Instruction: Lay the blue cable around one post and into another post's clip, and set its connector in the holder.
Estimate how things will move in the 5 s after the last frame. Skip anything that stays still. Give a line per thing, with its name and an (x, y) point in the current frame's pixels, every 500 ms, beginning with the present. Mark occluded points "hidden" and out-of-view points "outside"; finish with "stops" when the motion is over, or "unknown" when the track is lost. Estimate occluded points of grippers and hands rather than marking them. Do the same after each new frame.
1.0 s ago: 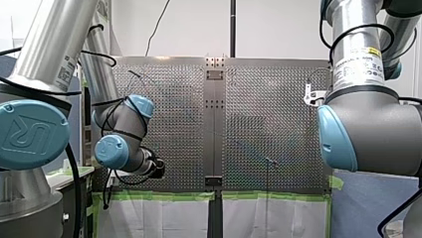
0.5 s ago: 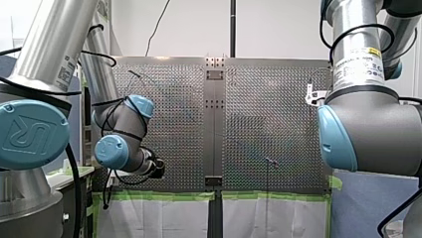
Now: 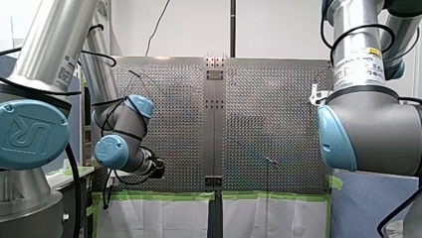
robot's left gripper: (162, 170) (164, 170) (166, 171) (172, 160) (176, 147) (167, 153) (165, 155) (167, 151) (164, 150) stops
robot's right gripper: (329, 102) (338, 101) (327, 90) (311, 88) (299, 116) (283, 122) (263, 132) (243, 137) (225, 140) (225, 143) (228, 141)

